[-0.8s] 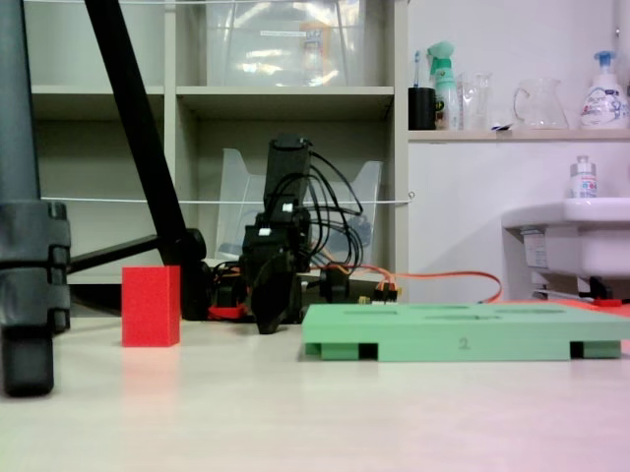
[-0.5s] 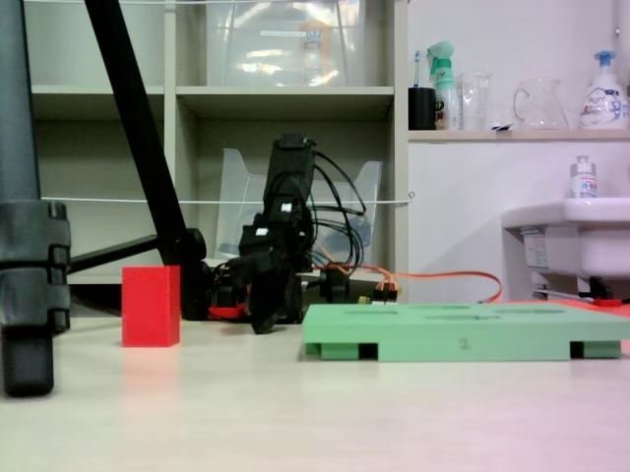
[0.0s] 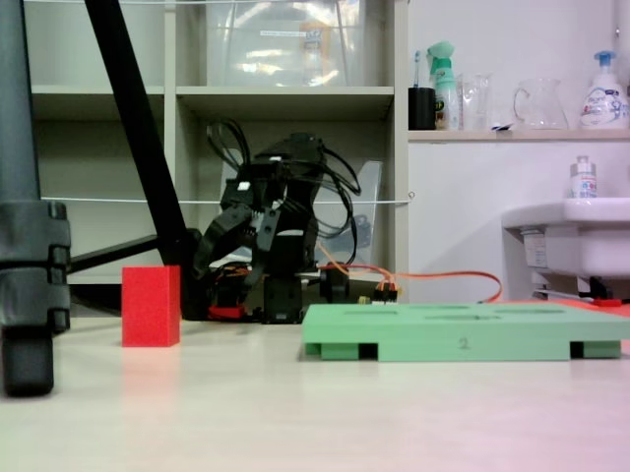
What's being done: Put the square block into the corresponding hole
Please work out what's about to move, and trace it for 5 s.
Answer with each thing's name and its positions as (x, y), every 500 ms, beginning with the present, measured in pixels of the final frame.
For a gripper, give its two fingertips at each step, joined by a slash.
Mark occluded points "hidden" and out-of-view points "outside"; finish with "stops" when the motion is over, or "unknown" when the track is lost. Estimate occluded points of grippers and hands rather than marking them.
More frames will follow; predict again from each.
red square block: (151, 306) (151, 306) (153, 306) (169, 300) (244, 272) (318, 244) (355, 258) (373, 286) (377, 299) (373, 304) (372, 305)
gripper: (204, 287)/(237, 295) (176, 213)/(219, 216) (120, 270)/(188, 270) (135, 311)/(180, 309) (153, 300)/(193, 298) (309, 227)/(348, 224) (328, 262)/(368, 260) (354, 286)/(395, 285) (348, 301)/(397, 302) (305, 242)/(370, 239) (261, 74)/(307, 109)

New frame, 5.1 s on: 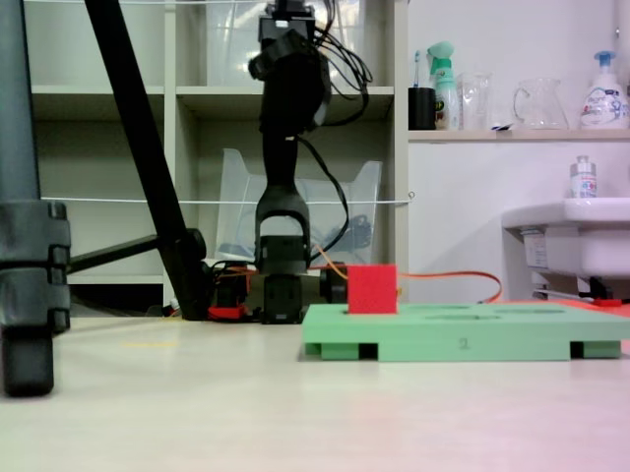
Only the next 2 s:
gripper: (261, 84)/(305, 118) (246, 187)/(278, 222) (276, 298)/(282, 333) (282, 316)/(283, 342) (282, 315)/(283, 342)

